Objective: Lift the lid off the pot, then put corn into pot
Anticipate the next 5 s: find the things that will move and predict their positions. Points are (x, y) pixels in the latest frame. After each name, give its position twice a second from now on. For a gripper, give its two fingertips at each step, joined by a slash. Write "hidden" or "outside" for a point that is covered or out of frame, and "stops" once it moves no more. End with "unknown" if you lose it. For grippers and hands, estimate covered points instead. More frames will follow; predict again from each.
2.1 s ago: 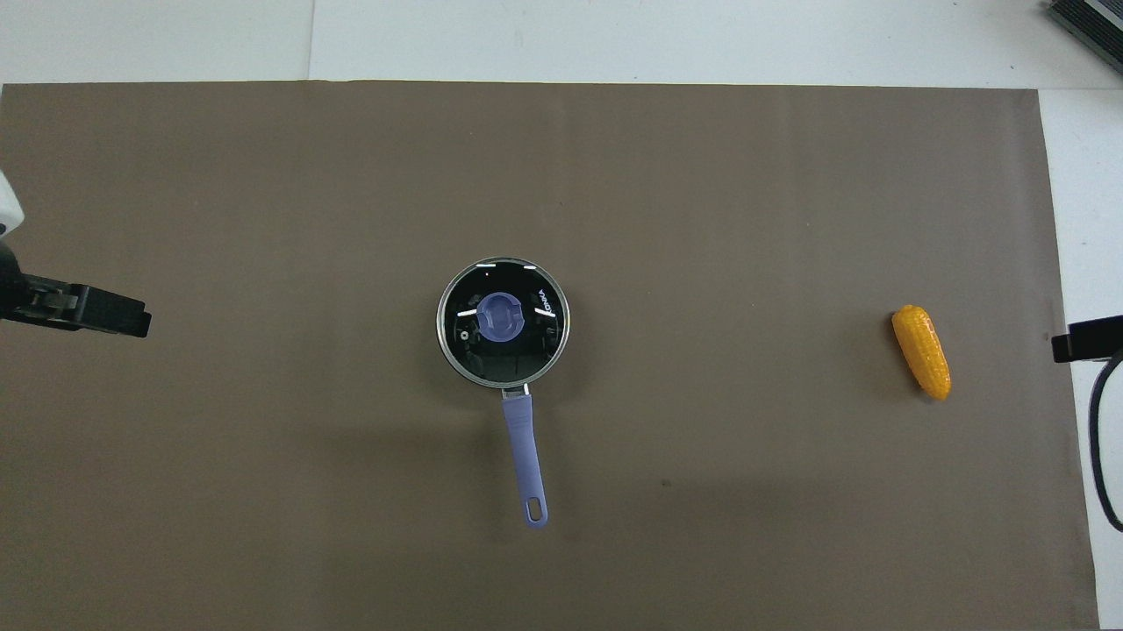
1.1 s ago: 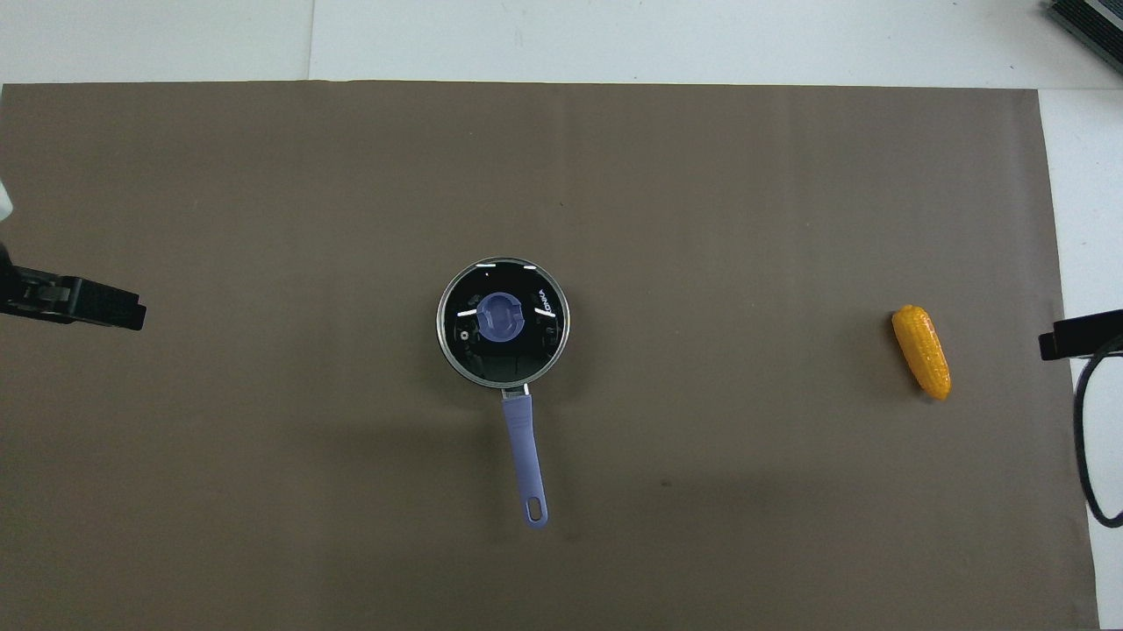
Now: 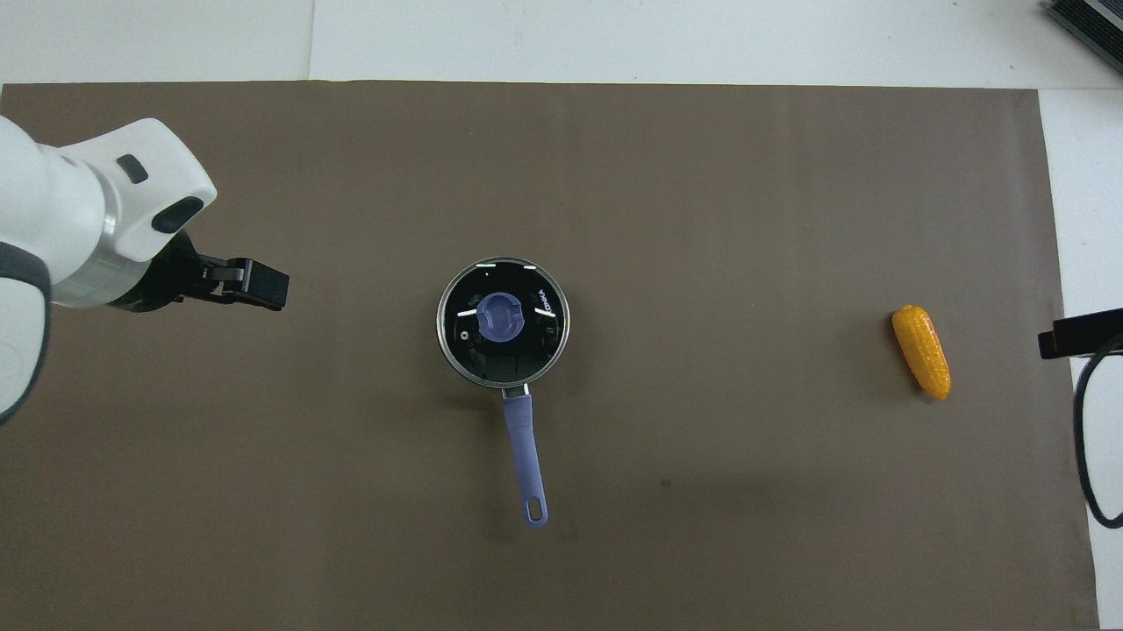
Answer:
glass lid with blue knob: (502, 323) (502, 323) (502, 323) (502, 322) (500, 322) (494, 319) (409, 288) (314, 284) (235, 310) (203, 346) (201, 395)
yellow corn cob: (921, 351) (921, 351) (921, 351) (921, 351) (921, 351) (921, 351) (920, 352) (919, 349) (918, 339) (894, 325) (758, 316)
robot's left gripper: (279, 297)/(189, 291) (414, 298)/(331, 300) (517, 308)/(444, 316) (533, 315)/(465, 325) (523, 317)/(474, 325) (511, 312)/(466, 319) (437, 282)/(388, 289) (322, 274)/(272, 277) (237, 316)/(189, 315) (190, 374)/(144, 371) (209, 400)/(166, 398)
robot's right gripper: outside/(1050, 345) outside/(1050, 345) outside/(1050, 345) outside/(1030, 336) (1024, 302)/(951, 322) (963, 291)/(906, 318) (942, 322)/(901, 341) (926, 327)/(905, 337) (929, 312)/(907, 321) (896, 278)/(869, 284) (763, 285)/(735, 285)

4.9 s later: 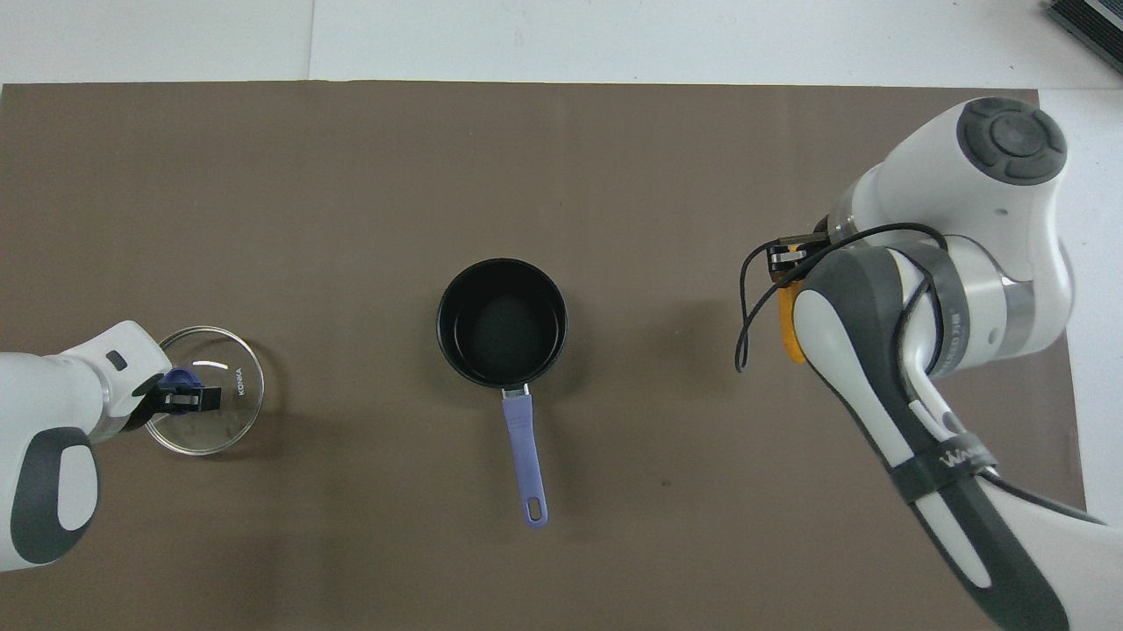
yellow corn cob: (802, 315) (663, 303) (586, 295) (510, 320) stops
robot's left gripper: (207, 395)/(164, 393) (196, 398)/(129, 392) (165, 353)/(88, 349) (185, 318)/(99, 312) (167, 299)/(73, 290) (157, 303)/(63, 292) (158, 305)/(64, 293) (158, 305)/(64, 294) (157, 300)/(63, 288) stops
robot's right gripper: (800, 280)/(772, 281) (670, 264)/(641, 260) (574, 248)/(545, 241) (528, 285)/(501, 281) (527, 291)/(501, 287) (528, 300)/(499, 296) (551, 294)/(486, 285) (688, 218)/(614, 198) (851, 186)/(768, 158) (982, 212)/(889, 184) outside/(1027, 239)

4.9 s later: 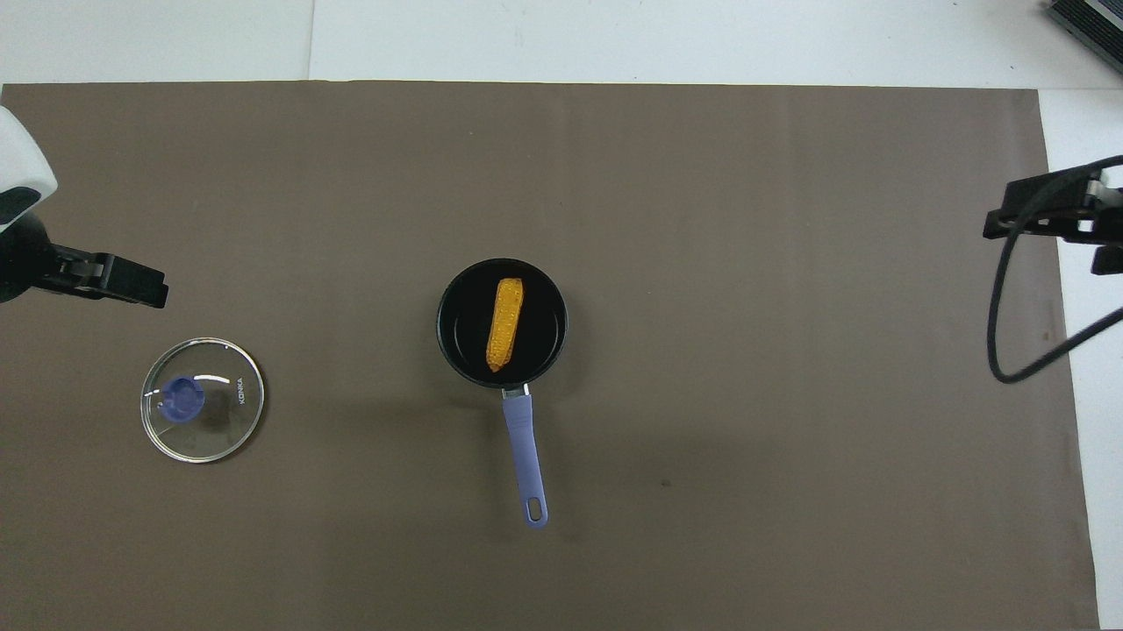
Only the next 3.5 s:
robot's right gripper: (1095, 258)/(992, 225) outside/(1092, 286) outside/(1085, 307) outside/(1078, 313) outside/(1079, 318) outside/(1075, 320) stops

